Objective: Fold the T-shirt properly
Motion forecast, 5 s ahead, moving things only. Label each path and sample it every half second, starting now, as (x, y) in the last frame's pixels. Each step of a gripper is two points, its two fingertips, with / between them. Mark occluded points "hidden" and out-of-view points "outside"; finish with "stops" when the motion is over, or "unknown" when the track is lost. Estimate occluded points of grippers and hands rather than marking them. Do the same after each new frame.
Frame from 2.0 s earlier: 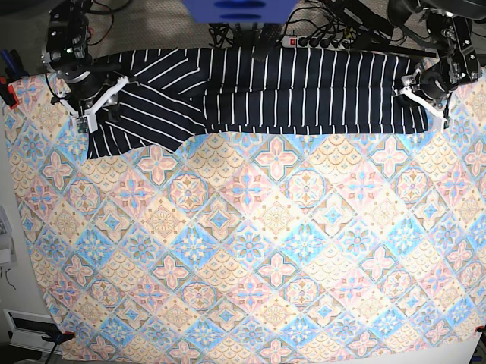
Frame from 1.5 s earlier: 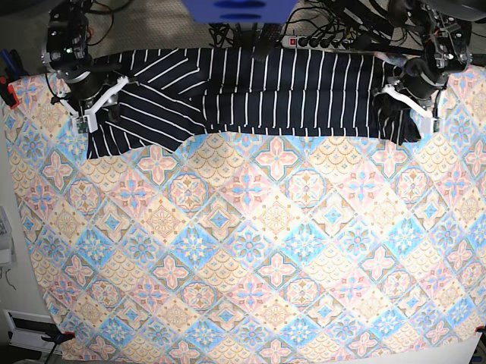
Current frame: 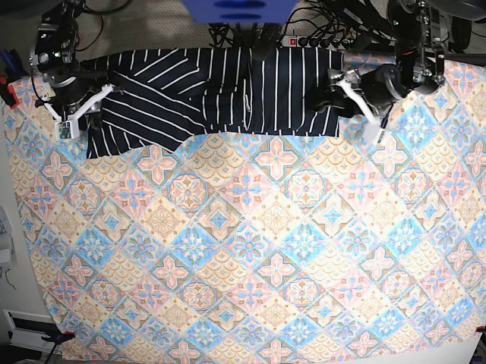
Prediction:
navy white-striped T-shirt: (208, 96) (208, 96) (208, 96) (245, 102) (255, 104) (255, 104) (257, 103) (260, 105) (262, 118) (264, 131) (269, 135)
robot's left gripper: (329, 106)/(303, 98) (361, 98)/(333, 93) (339, 101)/(315, 96) (354, 108)/(349, 108) (371, 111)/(366, 111) (370, 111)/(366, 111) (370, 111)/(366, 111) (369, 111)/(365, 111) (330, 130)/(326, 130) (321, 128)/(317, 128) (318, 132)/(313, 132)
robot's right gripper: (101, 116)/(89, 117) (103, 116)/(91, 117) (102, 116)/(90, 117) (102, 118)/(90, 119) (143, 108)/(123, 112) (146, 108)/(128, 108) (157, 108)/(140, 108) (165, 108)/(162, 108) (126, 156)/(123, 156) (191, 150)/(188, 151) (257, 143)/(254, 146)

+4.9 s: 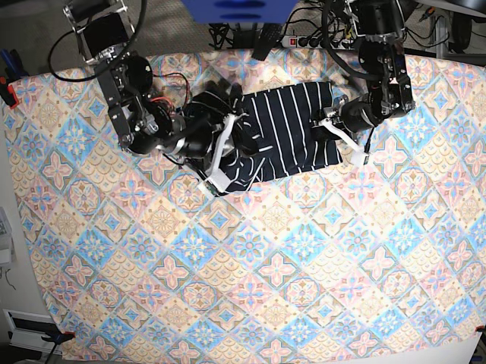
navy white-striped T-shirt: (268, 135) (271, 137) (274, 138) (280, 139) stops
robot's left gripper: (319, 131)/(314, 132) (315, 133)/(310, 134) (339, 126)/(314, 126) (354, 120)/(330, 122) (354, 121)/(329, 122) (366, 116)/(341, 119) (354, 125)/(347, 125) (354, 125)/(347, 125) (355, 122)/(348, 122) (333, 90)/(325, 88) (298, 76)/(291, 74)
robot's right gripper: (250, 138)/(247, 140) (273, 141)/(270, 144) (281, 143)/(278, 145) (305, 137)/(303, 140) (308, 145)/(293, 167) (231, 171)/(213, 185) (234, 142)/(234, 142) (282, 119)/(282, 119) (284, 163)/(284, 163) (318, 159)/(318, 159) (311, 158)/(311, 158)

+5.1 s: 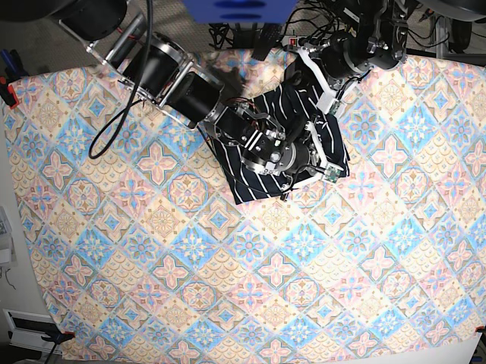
navy white-striped T-shirt: (283, 141) (282, 143) (282, 143) (279, 146) (274, 152) (274, 156) (277, 158) (273, 161) (247, 171) (249, 171) (248, 175)
robot's left gripper: (295, 75)/(288, 72) (285, 74)/(278, 71) (307, 83)/(300, 80) (316, 88)/(309, 86) (318, 116)/(311, 114) (338, 112)/(331, 108) (341, 102)/(333, 99) (338, 151)/(331, 149) (300, 187)/(293, 185) (357, 191)/(349, 190) (377, 131)/(369, 131)
robot's right gripper: (311, 160)/(311, 160) (308, 165)/(308, 165) (307, 165)/(307, 165) (280, 190)/(280, 190) (266, 199)/(266, 199) (238, 202)/(238, 202) (220, 193)/(220, 193) (197, 165)/(197, 165) (201, 145)/(201, 145) (239, 151)/(238, 151) (289, 143)/(289, 143)

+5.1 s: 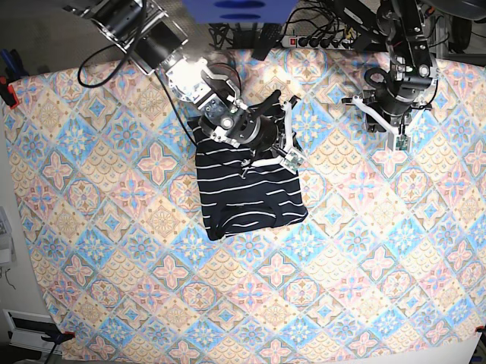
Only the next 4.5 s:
navy white-striped T-shirt: (248, 176) (211, 197) (176, 216) (158, 224) stops
robot's left gripper: (377, 126)/(369, 126) (377, 121)/(369, 121) (376, 117)/(368, 117) (373, 114)/(366, 114) (365, 98)/(357, 98) (360, 54)/(352, 54) (360, 20)/(352, 20) outside outside (330, 6)/(324, 4)
robot's right gripper: (290, 143)/(289, 144) (274, 153)/(274, 153) (198, 203)/(198, 203) (205, 218)/(205, 218) (193, 191)/(192, 191) (121, 121)/(121, 121) (104, 37)/(104, 37) outside outside (173, 1)/(173, 1)

